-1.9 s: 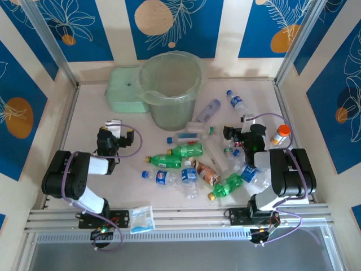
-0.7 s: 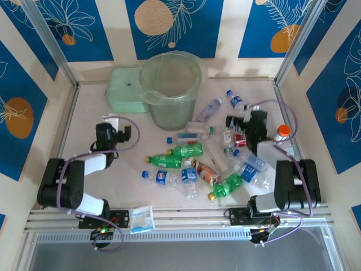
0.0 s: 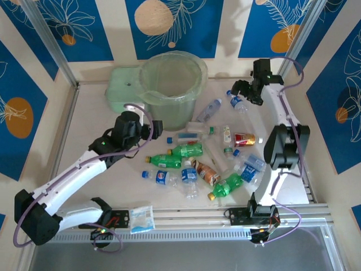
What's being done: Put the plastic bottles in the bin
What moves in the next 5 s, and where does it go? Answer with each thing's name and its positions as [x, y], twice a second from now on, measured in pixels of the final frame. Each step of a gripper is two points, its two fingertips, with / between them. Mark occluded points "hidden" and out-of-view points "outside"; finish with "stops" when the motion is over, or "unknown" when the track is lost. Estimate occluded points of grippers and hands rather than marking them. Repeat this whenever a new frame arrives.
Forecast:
small Pepsi bottle with blue cap: [237, 103] [237, 103] [237, 103] [237, 103] [236, 102] [232, 78] [198, 56] hidden hidden hidden hidden
robot's left gripper: [139, 120]/[158, 121] [143, 126]/[161, 128] [139, 126]/[157, 128] [138, 128]/[156, 130] [138, 130]/[156, 132] [139, 131]/[156, 132] [140, 131]/[157, 132] [139, 130]/[156, 131] [135, 134]/[154, 135] [143, 154]/[159, 157] [143, 178]/[163, 182]
robot's right gripper: [236, 94]/[253, 100] [233, 97]/[249, 101] [232, 103]/[246, 107] [229, 106]/[243, 110] [230, 109]/[241, 111] [231, 91]/[242, 93] [195, 66]/[209, 65] [177, 77]/[191, 76] [173, 74]/[191, 72] [197, 79]/[217, 78] [218, 103]/[237, 106]

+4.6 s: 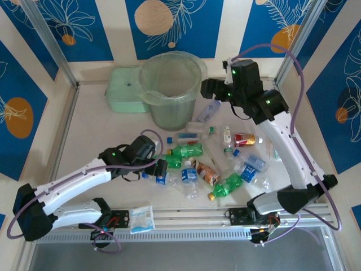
small Pepsi bottle with blue cap: [161, 178] [161, 178] [161, 178] [163, 175] [165, 171] [157, 169] [151, 170] [149, 171] [149, 173] [147, 175] [143, 171]
robot's left gripper: [147, 162]/[164, 166] [143, 178]/[163, 181] [145, 180]/[166, 180] [149, 179]/[169, 176] [153, 172]/[173, 168] [144, 171]/[164, 167] [135, 178]/[154, 170] [134, 175]/[150, 162] [135, 180]/[148, 165] [136, 177]/[147, 167] [135, 168]/[143, 162]
robot's right gripper: [206, 86]/[226, 86] [218, 104]/[238, 107] [217, 107]/[236, 110] [219, 110]/[239, 113] [217, 117]/[236, 120] [214, 124]/[233, 127] [195, 147]/[212, 144] [182, 157]/[199, 151] [182, 157]/[198, 150] [185, 153]/[201, 147] [194, 144]/[210, 140]

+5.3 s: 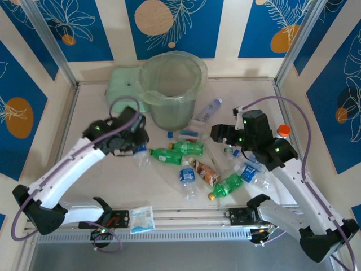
small Pepsi bottle with blue cap: [140, 150] [170, 84] [171, 93] [172, 100] hidden hidden hidden hidden hidden hidden hidden
clear bottle with white cap: [215, 155] [215, 155] [215, 155] [215, 155] [215, 155] [215, 155] [215, 155] [214, 156] [216, 151] [215, 97] [190, 60]
robot's left gripper: [133, 143]/[143, 138] [163, 70]/[175, 69] [157, 63]/[167, 61] [157, 69]/[174, 64] [162, 67]/[182, 71] [153, 129]/[170, 136] [149, 136]/[166, 140] [147, 140]/[164, 143] [145, 140]/[162, 143] [140, 143]/[158, 144] [140, 147]/[157, 148]
robot's right gripper: [214, 130]/[231, 131] [220, 131]/[237, 134] [221, 133]/[238, 137] [227, 135]/[244, 140] [240, 142]/[258, 151] [228, 143]/[241, 148] [211, 151]/[226, 152] [207, 156]/[220, 155] [212, 150]/[222, 150] [214, 99]/[226, 101] [183, 59]/[194, 60]

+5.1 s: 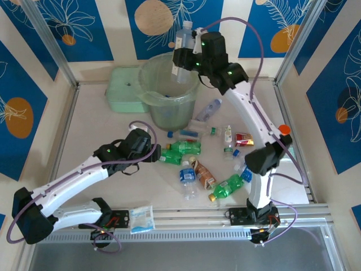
clear bottle with white cap: [183, 53] [168, 96] [167, 102] stops
blue-label water bottle with white cap: [188, 180] [188, 180] [188, 180] [188, 180] [188, 180] [188, 180] [188, 180] [188, 180] [185, 181] [185, 171] [187, 130]
robot's left gripper: [140, 148]/[156, 149] [140, 150]/[158, 151] [149, 152]/[167, 154] [148, 157]/[169, 157] [149, 157]/[169, 155] [146, 156]/[166, 154] [158, 159]/[176, 161] [178, 175]/[194, 181] [178, 182]/[191, 187] [179, 169]/[191, 176] [184, 124]/[197, 130]
robot's right gripper: [177, 54]/[188, 55] [170, 61]/[184, 62] [186, 63]/[203, 64] [215, 115]/[233, 116] [225, 137]/[240, 141] [226, 145]/[240, 148] [224, 148]/[241, 153] [232, 149]/[247, 156] [233, 151]/[248, 159] [233, 150]/[247, 157] [228, 150]/[242, 156]

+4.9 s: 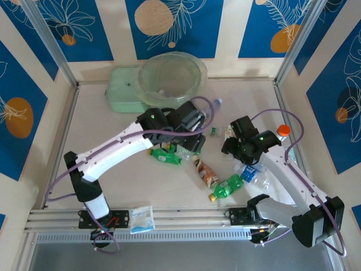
blue-label water bottle with white cap: [191, 139] [173, 92] [170, 78] [165, 65] [170, 77] [179, 92] stops
clear bottle with white and green label: [227, 141] [227, 141] [227, 141] [227, 141] [227, 141] [227, 141] [227, 141] [227, 141] [227, 141] [226, 141] [228, 119]
robot's left gripper: [186, 135]/[198, 142] [168, 88]/[181, 91] [163, 77]/[176, 79] [157, 60]/[170, 60] [153, 63]/[172, 62] [147, 84]/[168, 87] [143, 135]/[161, 139] [143, 144]/[160, 146] stops
robot's right gripper: [228, 150]/[243, 156] [227, 150]/[241, 156] [225, 152]/[240, 158] [225, 153]/[240, 158] [222, 135]/[238, 141] [221, 102]/[237, 108] [233, 138]/[246, 143] [222, 150]/[234, 152] [220, 152]/[232, 154] [221, 154]/[230, 156] [222, 137]/[230, 139]

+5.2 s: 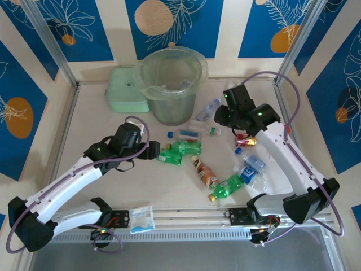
clear bottle with white and green label: [230, 104] [195, 64] [179, 77] hidden hidden hidden hidden hidden hidden hidden hidden
brown coffee bottle: [206, 173] [206, 173] [206, 173] [206, 173] [206, 173] [206, 173] [206, 173] [207, 173] [211, 142] [206, 91] [196, 58]
robot's left gripper: [140, 145]/[157, 147] [139, 147]/[157, 148] [138, 148]/[156, 149] [137, 149]/[156, 150] [141, 155]/[161, 157] [145, 163]/[165, 161] [140, 157]/[159, 154] stops
robot's right gripper: [221, 117]/[229, 119] [187, 75]/[195, 75] [174, 73]/[183, 74] [172, 72]/[186, 73] [196, 91]/[212, 91] [210, 146]/[226, 147] [202, 175]/[218, 173] [202, 177]/[213, 176] [203, 152]/[215, 152] [198, 94]/[209, 95] [187, 58]/[197, 60]

